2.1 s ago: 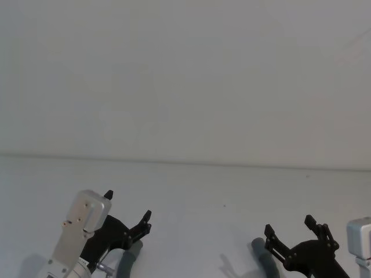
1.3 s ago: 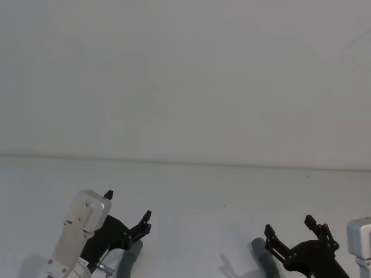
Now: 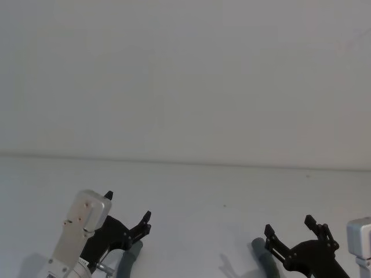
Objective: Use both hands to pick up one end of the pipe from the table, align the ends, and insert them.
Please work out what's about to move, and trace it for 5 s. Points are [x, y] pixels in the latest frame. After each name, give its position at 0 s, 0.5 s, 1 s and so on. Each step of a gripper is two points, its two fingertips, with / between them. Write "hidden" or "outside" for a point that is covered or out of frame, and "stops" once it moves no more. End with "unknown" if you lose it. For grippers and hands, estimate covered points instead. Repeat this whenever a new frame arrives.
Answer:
robot's left gripper: [113, 193]/[149, 214] [113, 208]/[150, 224] [113, 233]/[150, 245] [110, 258]/[148, 266] [106, 264]/[143, 272] [109, 249]/[146, 262] [114, 241]/[150, 257] [109, 245]/[145, 259] [107, 241]/[143, 254] [108, 240]/[145, 251] [108, 244]/[144, 255]

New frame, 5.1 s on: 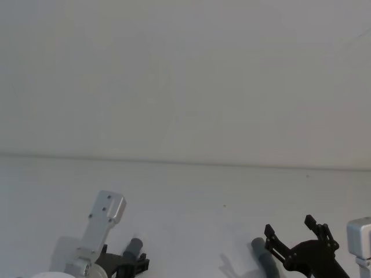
robot's left gripper: [107, 246]/[144, 257] [108, 249]/[144, 259] [117, 247]/[141, 254] [123, 248]/[135, 252] stops
robot's right gripper: [266, 227]/[305, 217] [266, 227]/[305, 217] [266, 227]/[305, 217] [266, 227]/[305, 217] [266, 227]/[305, 217] [265, 227]/[305, 216] [260, 229]/[299, 217] [256, 237]/[295, 226] [254, 247]/[293, 238] [249, 251]/[287, 241] [247, 254]/[285, 244]

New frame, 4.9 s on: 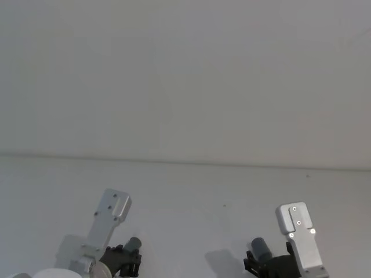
gray pipe with white connector: [125, 257] [125, 257] [125, 257] [125, 257] [125, 257] [126, 255] [134, 241] [142, 226] [155, 222] [169, 225] [174, 229]
gray pipe with open socket: [268, 262] [268, 262] [268, 262] [268, 262] [269, 261] [269, 261] [269, 261] [269, 261] [267, 257] [267, 251] [269, 259]
robot's left gripper: [123, 248]/[135, 252] [123, 248]/[135, 252] [123, 248]/[135, 252] [123, 248]/[135, 252] [123, 248]/[135, 252] [125, 246]/[136, 250] [134, 232]/[144, 238] [147, 215]/[156, 224] [162, 210]/[169, 221] [176, 215]/[181, 228] [182, 218]/[186, 232]
robot's right gripper: [248, 254]/[285, 243] [246, 254]/[283, 244] [245, 255]/[282, 246] [251, 254]/[275, 249] [258, 253]/[269, 250] [258, 253]/[269, 251] [257, 253]/[269, 251] [257, 253]/[269, 251] [255, 247]/[266, 244] [252, 239]/[263, 235] [251, 243]/[260, 237]

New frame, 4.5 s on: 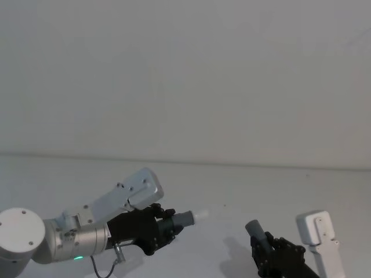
gray pipe with white connector: [169, 225] [174, 229] [180, 233] [184, 237] [188, 240] [187, 242] [183, 241] [181, 239] [184, 234] [188, 229] [189, 226]
gray pipe with open socket: [267, 251] [269, 259] [273, 268] [282, 276] [282, 254] [282, 237] [280, 238] [278, 247] [278, 248] [280, 245] [283, 245]
robot's left gripper: [176, 215]/[181, 228] [182, 218]/[186, 232] [185, 222]/[188, 236] [188, 229]/[190, 243] [193, 232]/[194, 247] [193, 233]/[195, 248] [189, 233]/[190, 247] [187, 231]/[188, 246] [190, 227]/[190, 241] [195, 221]/[195, 236] [195, 218]/[196, 233]
robot's right gripper: [252, 239]/[263, 235] [251, 243]/[260, 237] [254, 259]/[261, 249] [262, 270]/[269, 258] [265, 246]/[272, 235] [265, 216]/[273, 206] [261, 227]/[269, 216] [258, 242]/[265, 229] [257, 244]/[264, 231] [256, 239]/[263, 227] [260, 242]/[267, 230]

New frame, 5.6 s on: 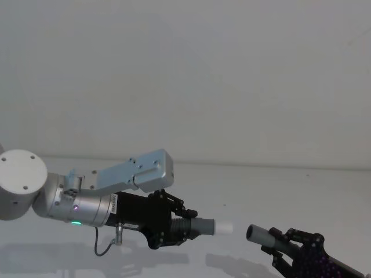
gray pipe with white connector: [192, 226] [195, 226] [198, 226] [200, 226] [202, 226] [204, 226] [204, 227] [204, 226] [206, 223] [206, 224] [202, 225]
robot's left gripper: [197, 218]/[198, 233] [203, 219]/[204, 234] [205, 219]/[205, 234] [206, 219]/[207, 234] [208, 219]/[208, 234] [211, 220]/[211, 234] [211, 220]/[211, 235] [210, 218]/[210, 232] [212, 216]/[212, 231] [212, 218]/[211, 233] [207, 220]/[205, 235]

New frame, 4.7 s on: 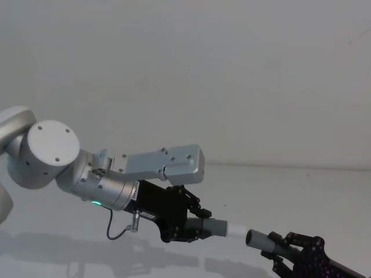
gray pipe with open socket: [284, 250] [285, 250] [285, 249] [283, 247] [282, 246] [283, 246] [283, 247] [281, 248] [280, 246] [279, 244] [278, 244]
robot's right gripper: [262, 251]/[267, 238] [262, 252]/[268, 239] [262, 250]/[267, 238] [262, 248]/[267, 235] [260, 247]/[265, 234] [261, 247]/[266, 234] [261, 249]/[266, 236] [259, 249]/[264, 236] [258, 246]/[263, 233] stops

